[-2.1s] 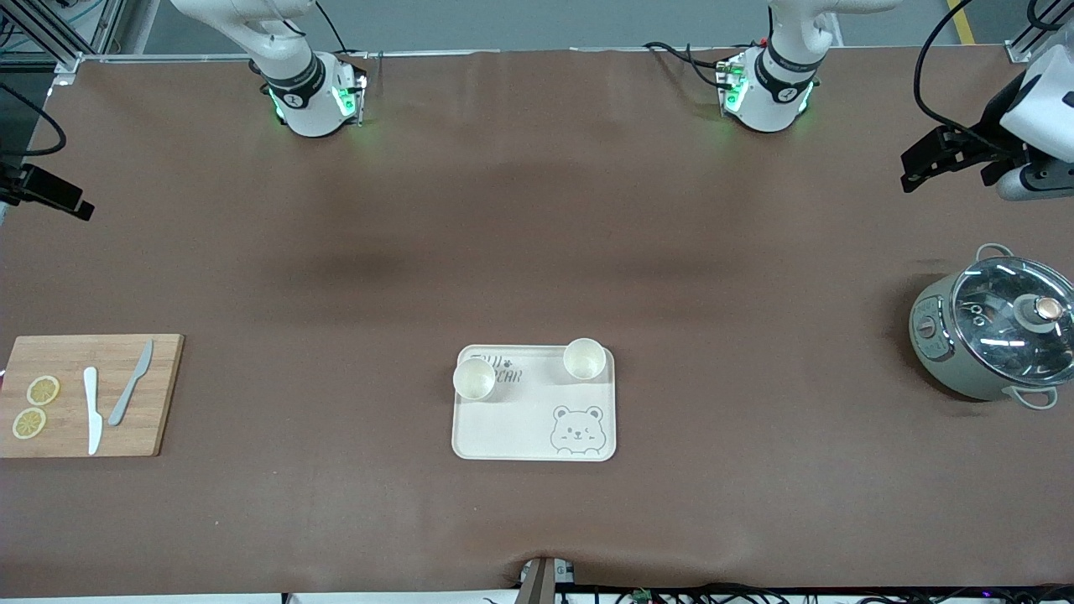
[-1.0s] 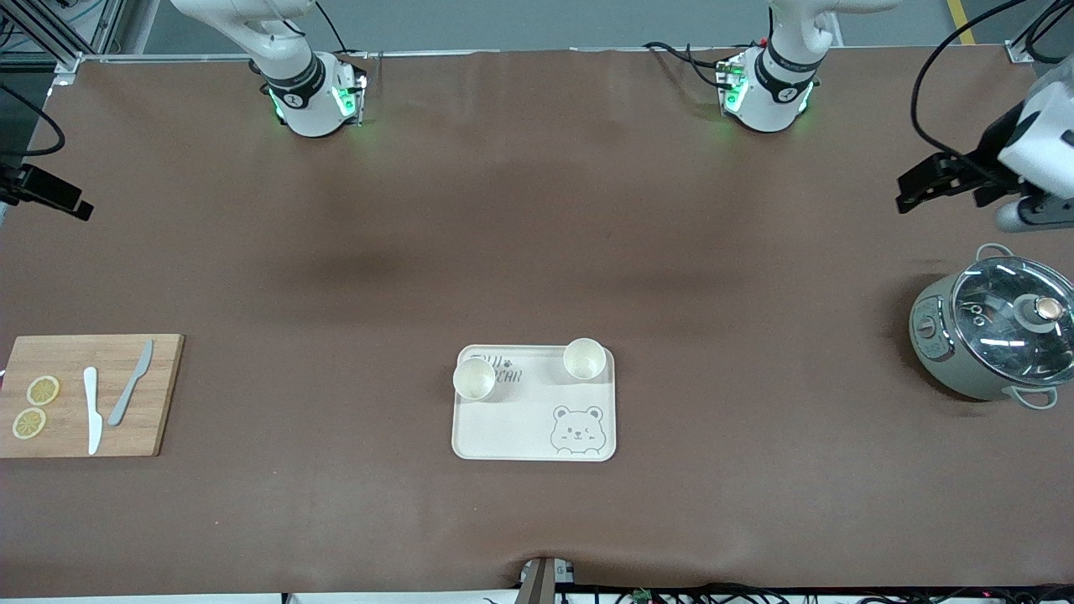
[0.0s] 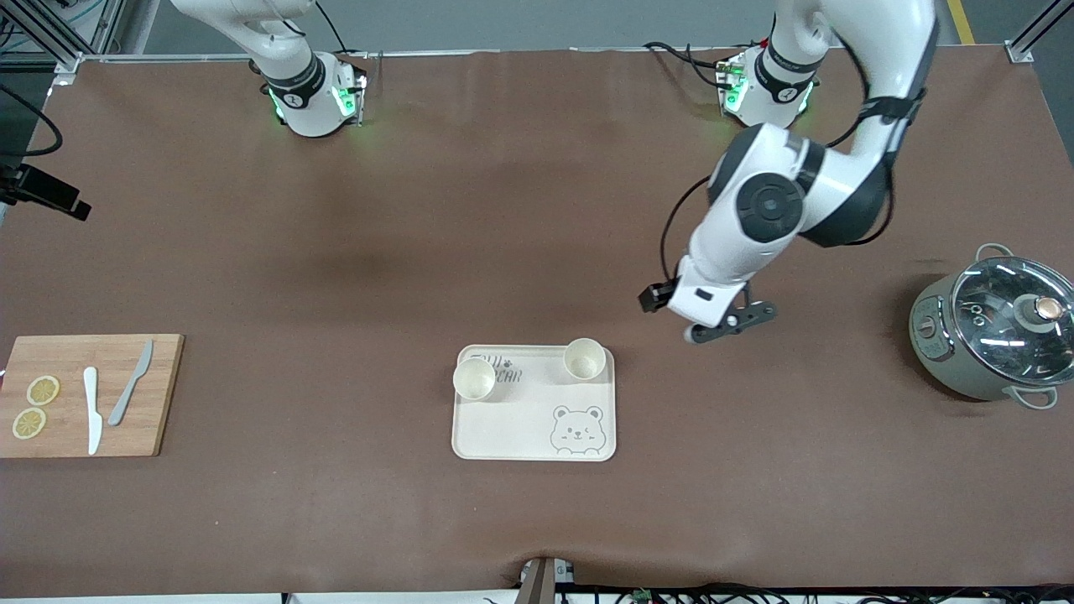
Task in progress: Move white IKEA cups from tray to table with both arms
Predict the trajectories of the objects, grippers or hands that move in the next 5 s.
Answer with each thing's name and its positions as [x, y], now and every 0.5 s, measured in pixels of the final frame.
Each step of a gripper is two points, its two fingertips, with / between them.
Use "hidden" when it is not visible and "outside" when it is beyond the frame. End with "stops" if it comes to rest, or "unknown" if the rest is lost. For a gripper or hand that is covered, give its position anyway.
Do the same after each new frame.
white cup: [584, 359] [584, 359] [584, 359] [584, 359] [594, 373] [679, 371] [775, 360] [826, 359] [810, 357] [802, 351] [797, 347]
robot's left gripper: [653, 306]/[701, 290] [597, 340]/[639, 321] [589, 354]/[622, 339] [594, 357]/[608, 350] [603, 368]/[605, 368] [698, 366]/[700, 365] [800, 353]/[801, 353] [847, 355]/[848, 354] [827, 353]/[828, 353] [812, 347]/[814, 346] [803, 353]/[832, 343]
robot's right gripper: [21, 199]/[85, 213] [16, 199]/[81, 213] [16, 199]/[80, 213] [21, 212]/[85, 227] [32, 224]/[95, 238] [67, 250]/[126, 264] [71, 248]/[126, 264] [131, 306]/[182, 317] [219, 342]/[261, 355] [357, 360]/[396, 380] [401, 362]/[440, 383]

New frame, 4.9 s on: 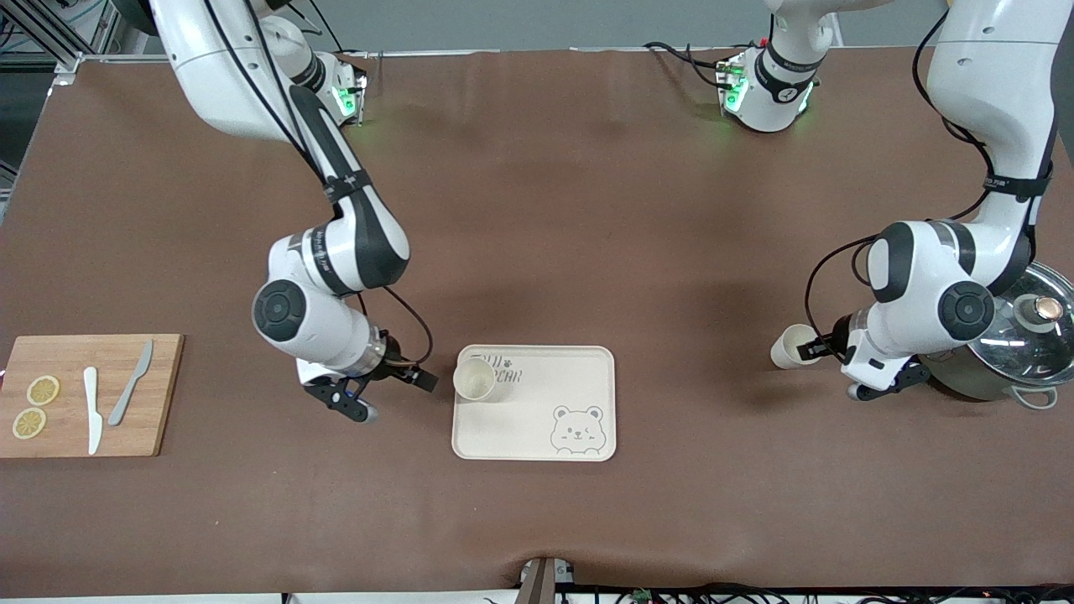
white cup: [475, 379] [475, 379] [475, 379] [475, 379] [475, 379] [475, 379] [475, 379] [475, 379] [479, 369] [482, 350] [451, 340]
robot's left gripper: [803, 351]/[826, 343] [838, 342]/[887, 325] [875, 343]/[929, 326] [900, 341]/[958, 324] [922, 311]/[985, 296] [916, 294]/[982, 282] [907, 291]/[974, 283] [915, 281]/[984, 274] [919, 245]/[991, 239] [903, 201]/[977, 196] [895, 185]/[968, 181]
robot's right gripper: [392, 363]/[431, 384] [422, 356]/[461, 377] [420, 353]/[459, 375] [420, 345]/[459, 366] [419, 345]/[458, 367] [420, 344]/[458, 368] [427, 355]/[465, 379] [457, 363]/[477, 375] [473, 366]/[474, 366] [480, 344]/[481, 344] [448, 336]/[450, 336]

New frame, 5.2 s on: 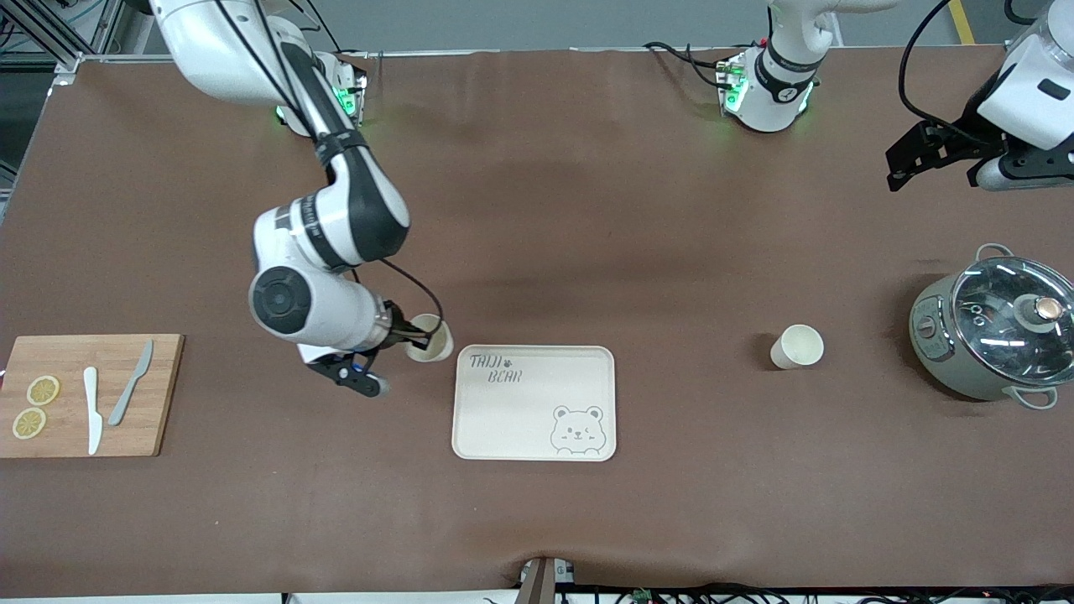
white cup: [430, 339] [358, 320] [287, 290] [260, 277] [254, 276] stops
robot's left gripper: [893, 186]/[966, 181] [895, 189]/[967, 184] [895, 188]/[968, 184] [897, 181]/[970, 176] [900, 175]/[974, 170] stops
robot's right gripper: [416, 332]/[418, 333] [339, 320]/[340, 320] [273, 292]/[275, 292] [241, 277]/[242, 276] [242, 279]/[243, 279] [234, 282]/[240, 281] [204, 291]/[240, 283] [144, 310]/[191, 296] [101, 302]/[158, 288] [82, 249]/[142, 239] [78, 246]/[139, 236]

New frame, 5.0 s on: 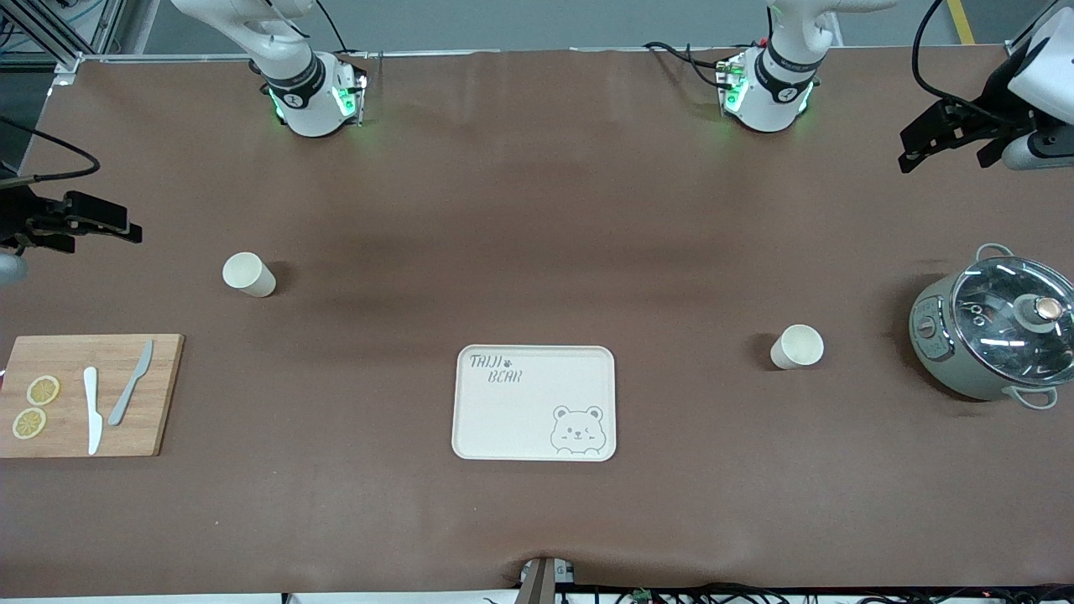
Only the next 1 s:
robot's right gripper: [78, 246]/[139, 236] [78, 221]/[142, 210] [53, 182]/[120, 175]

